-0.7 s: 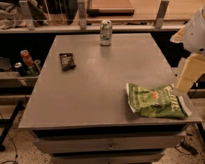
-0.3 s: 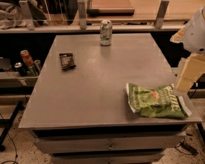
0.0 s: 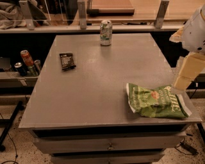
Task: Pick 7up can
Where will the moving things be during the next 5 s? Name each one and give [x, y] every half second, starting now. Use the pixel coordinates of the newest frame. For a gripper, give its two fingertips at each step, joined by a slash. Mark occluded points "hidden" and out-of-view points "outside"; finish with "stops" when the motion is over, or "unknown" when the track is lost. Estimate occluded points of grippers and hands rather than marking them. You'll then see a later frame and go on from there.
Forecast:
robot gripper: [176, 92]/[174, 82] [161, 83]/[159, 75] [147, 75]/[147, 69] [138, 70]/[139, 65] [137, 69]/[138, 64] [129, 64]/[131, 60] [120, 59]/[122, 55] [113, 55]/[115, 51] [108, 51]/[111, 47] [103, 48]/[107, 44] [100, 46]/[104, 41]

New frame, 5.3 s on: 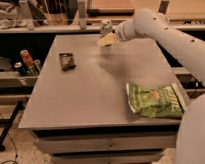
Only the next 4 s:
green and white 7up can: [106, 33] [106, 33] [106, 33] [106, 33] [106, 33] [106, 32] [108, 30] [111, 25] [115, 20]
robot gripper: [99, 44]/[102, 40] [97, 43]/[102, 37] [95, 42]/[102, 35] [94, 41]/[103, 33] [96, 39]/[103, 32] [99, 37]/[104, 32] [101, 34]/[106, 29] [104, 29]/[109, 24] [107, 25]/[112, 20]

